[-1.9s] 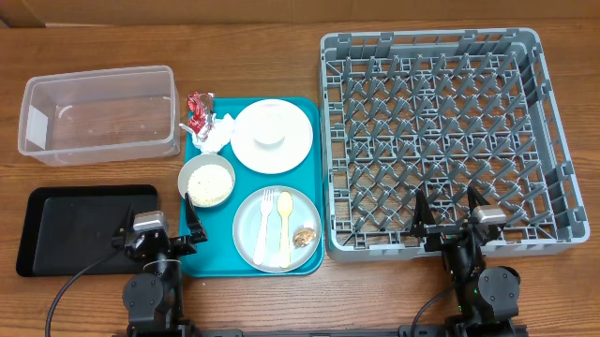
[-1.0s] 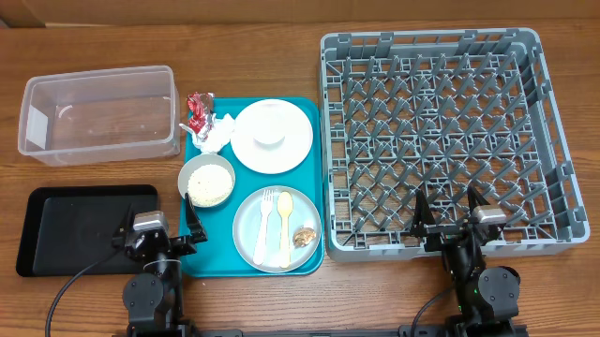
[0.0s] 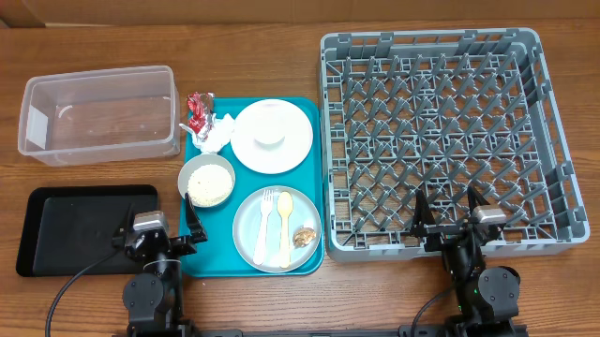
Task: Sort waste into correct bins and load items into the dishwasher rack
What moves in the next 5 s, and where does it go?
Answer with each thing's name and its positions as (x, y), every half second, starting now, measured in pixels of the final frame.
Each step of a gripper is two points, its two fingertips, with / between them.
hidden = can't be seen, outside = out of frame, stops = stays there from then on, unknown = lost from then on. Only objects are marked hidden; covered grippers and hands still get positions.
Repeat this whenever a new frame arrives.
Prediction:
white cup: (269, 130) (269, 130) (269, 130) (269, 130) (269, 130) (269, 130) (269, 131) (268, 123) (289, 105) (323, 117) (342, 129)
robot's left gripper: (134, 205)/(186, 195) (175, 195)/(224, 203) (169, 186)/(220, 193) (192, 152)/(234, 142) (226, 127)/(276, 129) (235, 122)/(269, 116) (248, 138)/(263, 134) (252, 141)/(253, 141) (269, 100)/(269, 100) (314, 112)/(315, 112) (341, 131)/(341, 131)
robot's right gripper: (420, 192)/(468, 188) (410, 196)/(456, 187) (417, 198)/(466, 188) (402, 165)/(450, 163) (428, 151)/(476, 169) (456, 151)/(503, 176) (456, 154)/(504, 180) (457, 155)/(505, 181) (406, 164)/(445, 161) (393, 180)/(400, 144) (383, 197)/(380, 145)

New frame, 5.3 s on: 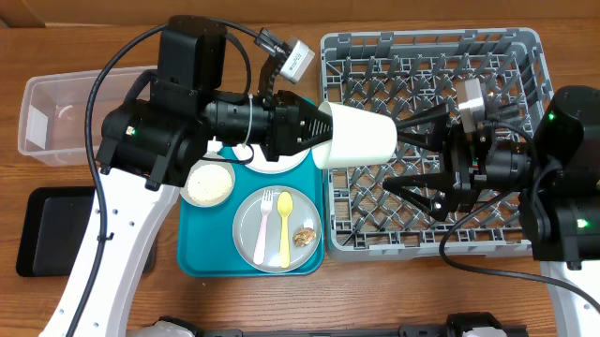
white cup: (354, 136) (355, 144) (352, 159) (357, 162) (355, 157) (352, 139) (375, 137) (441, 180) (450, 192) (442, 194) (434, 196)
robot's left gripper: (343, 130)/(343, 130) (345, 138)/(346, 138) (338, 146)/(338, 146) (343, 148)/(344, 148) (339, 141)/(348, 152) (280, 124)/(324, 148) (210, 127)/(268, 142) stops
robot's right gripper: (383, 183)/(383, 132) (375, 168)/(375, 125) (384, 184)/(373, 129) (378, 185)/(367, 139) (376, 179)/(367, 144) (369, 157)/(368, 132) (377, 143)/(396, 138) (448, 185)/(478, 196) (447, 183)/(476, 196) (435, 182)/(472, 198) (435, 176)/(468, 190)

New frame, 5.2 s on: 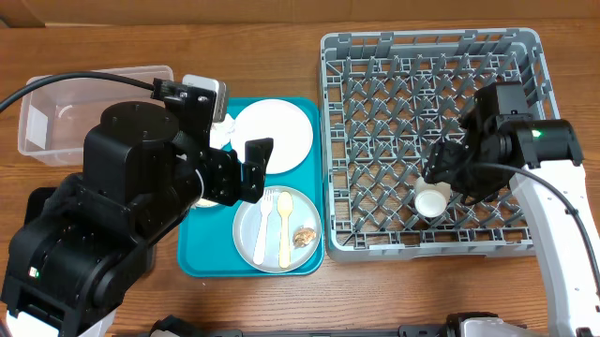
white plastic fork: (263, 226) (263, 226) (263, 226) (263, 226) (263, 226) (263, 226) (263, 226) (263, 226) (266, 227) (266, 217) (288, 185)
robot's left gripper: (207, 130)/(269, 144) (206, 132)/(269, 146) (206, 132)/(269, 146) (197, 141)/(261, 153) (200, 166)/(255, 168) (184, 198)/(234, 191) (93, 228)/(154, 193) (92, 226)/(152, 192) (95, 221)/(155, 187) (98, 216)/(158, 183) (103, 213)/(162, 181)
robot's right gripper: (425, 175)/(456, 185) (421, 211)/(422, 211) (436, 189)/(437, 189) (432, 135)/(456, 144) (418, 146)/(461, 157) (400, 155)/(435, 163) (272, 193)/(302, 193) (263, 220)/(282, 221) (267, 222)/(272, 222) (272, 214)/(276, 214) (278, 180)/(281, 179)

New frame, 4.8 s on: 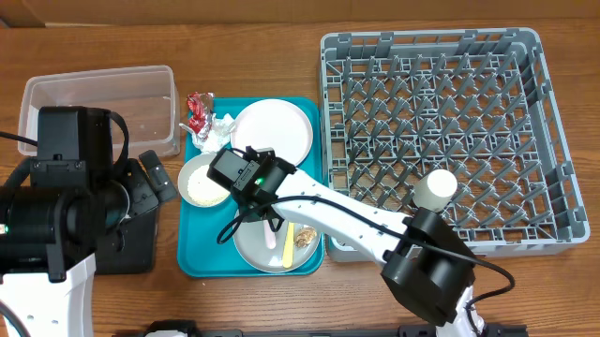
white plastic fork: (266, 212) (321, 145) (342, 140) (336, 153) stops
yellow plastic spoon: (291, 228) (291, 228) (291, 228) (291, 228) (291, 228) (291, 228) (291, 228) (302, 208) (320, 176) (338, 144) (338, 175)
robot's left gripper: (100, 213)/(160, 181) (104, 217)/(163, 185) (58, 277)/(123, 237) stops
robot's right gripper: (266, 203)/(269, 202) (321, 137)/(324, 137) (342, 132)/(348, 132) (325, 155)/(342, 154) (285, 202)/(302, 203) (286, 216)/(304, 218) (290, 221)/(294, 222) (284, 208)/(287, 207) (308, 162)/(310, 162) (344, 126)/(348, 126) (336, 133)/(357, 131)

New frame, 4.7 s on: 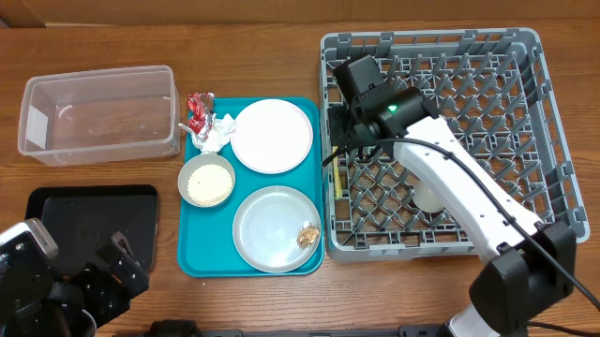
yellow plastic spoon: (337, 163) (339, 183) stops
robot's left gripper: (57, 278)/(122, 237) (57, 278)/(122, 237) (57, 278)/(122, 237) (57, 278)/(122, 237) (59, 270)/(124, 230) (128, 256)/(182, 228) (183, 241)/(225, 228) (209, 255)/(246, 241) (214, 253)/(247, 238) (213, 255)/(246, 241) (211, 250)/(243, 236)
robot's right gripper: (334, 127)/(353, 126) (332, 127)/(359, 125) (338, 137)/(368, 136) (335, 151)/(372, 150) (331, 150)/(370, 148) (357, 124)/(396, 128) (420, 112)/(471, 130) (417, 114)/(468, 131) (415, 118)/(467, 133) stops

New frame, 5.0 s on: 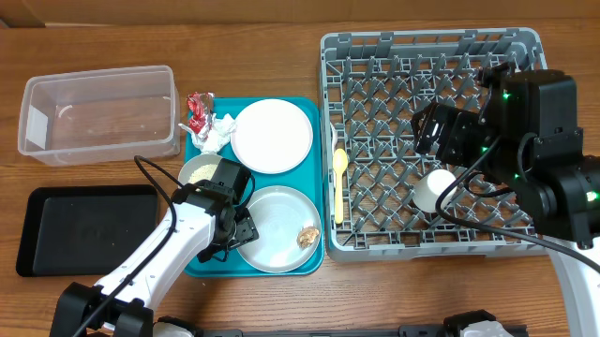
grey plate: (277, 228) (274, 227) (271, 227) (260, 219) (186, 208) (102, 219) (63, 225) (56, 212) (72, 198) (128, 184) (220, 165)
brown food scrap: (308, 236) (304, 233) (302, 233) (295, 224) (224, 201) (139, 207) hidden hidden (136, 212) (143, 204) hidden
robot's left gripper: (211, 250)/(243, 236) (229, 247)/(234, 244) (231, 250)/(231, 249) (221, 228)/(222, 228) (135, 240)/(135, 240) (65, 268)/(66, 268) (29, 264)/(29, 263) (27, 240)/(27, 240) (27, 230)/(27, 230) (107, 156)/(107, 156) (223, 138)/(223, 138)
robot's right gripper: (414, 120)/(466, 134) (414, 121)/(466, 135) (414, 121)/(466, 135) (414, 122)/(466, 135) (414, 122)/(467, 135) (414, 122)/(467, 135) (414, 122)/(467, 136) (414, 122)/(466, 136) (414, 122)/(467, 135) (402, 127)/(453, 134) (355, 155)/(383, 132)

